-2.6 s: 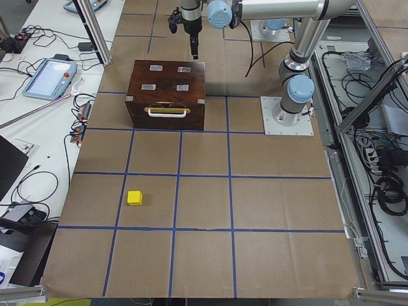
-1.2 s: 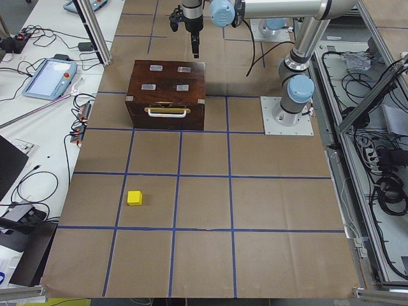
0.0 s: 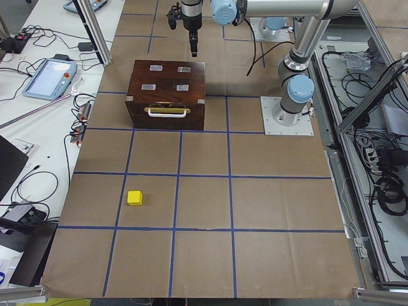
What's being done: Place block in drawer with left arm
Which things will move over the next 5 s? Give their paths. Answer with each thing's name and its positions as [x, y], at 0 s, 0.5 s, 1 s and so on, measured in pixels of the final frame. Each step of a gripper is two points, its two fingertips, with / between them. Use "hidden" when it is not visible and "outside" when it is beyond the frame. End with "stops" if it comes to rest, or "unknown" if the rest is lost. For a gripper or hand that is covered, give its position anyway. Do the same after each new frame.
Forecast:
robot's left gripper: [195, 57]/[194, 44] [192, 69]/[190, 55] [190, 91]/[186, 76] [177, 118]/[175, 101] [166, 128]/[166, 109] [164, 129]/[164, 110] [167, 133]/[166, 114] [167, 131]/[166, 113] [167, 132]/[167, 113] [169, 133]/[169, 114] [171, 136]/[171, 118]

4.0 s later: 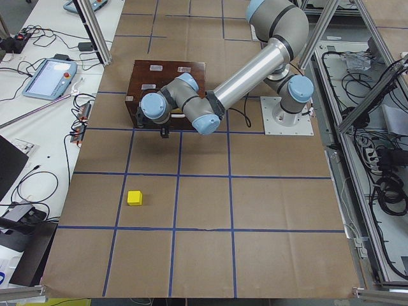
wooden drawer with white handle: [166, 96] [166, 96] [166, 98] [166, 103] [166, 109] [166, 114] [166, 119] [165, 123] [165, 125] stops
robot's left gripper: [167, 132]/[167, 113] [169, 133]/[169, 114] [171, 136]/[171, 117] [173, 143]/[173, 124] [176, 151]/[174, 132] [176, 157]/[175, 138] [176, 162]/[175, 143] [177, 167]/[176, 148] [177, 170]/[176, 151] [171, 173]/[170, 153] [152, 190]/[155, 170]

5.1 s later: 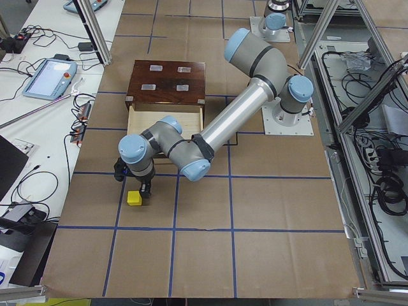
yellow block: [135, 198] [135, 198] [135, 198] [135, 198] [137, 193] [144, 176] [158, 152] [172, 128] stops
robot's left gripper: [149, 194]/[152, 174] [137, 206]/[139, 186] [135, 206]/[138, 187] [134, 210]/[137, 191] [136, 203]/[138, 191] [146, 177]/[148, 165] [171, 138]/[172, 127] [175, 132]/[176, 122] [174, 134]/[175, 124] [172, 134]/[173, 124] [171, 133]/[172, 123]

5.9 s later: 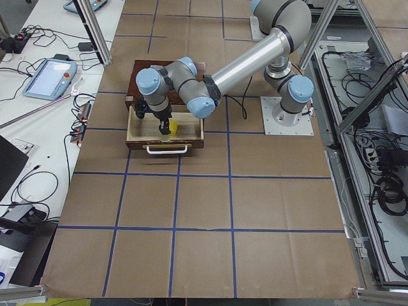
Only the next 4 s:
robot's left gripper: [169, 133]/[170, 118] [168, 123]/[170, 106] [176, 88]/[177, 72] [189, 64]/[190, 50] [195, 57]/[197, 44] stops

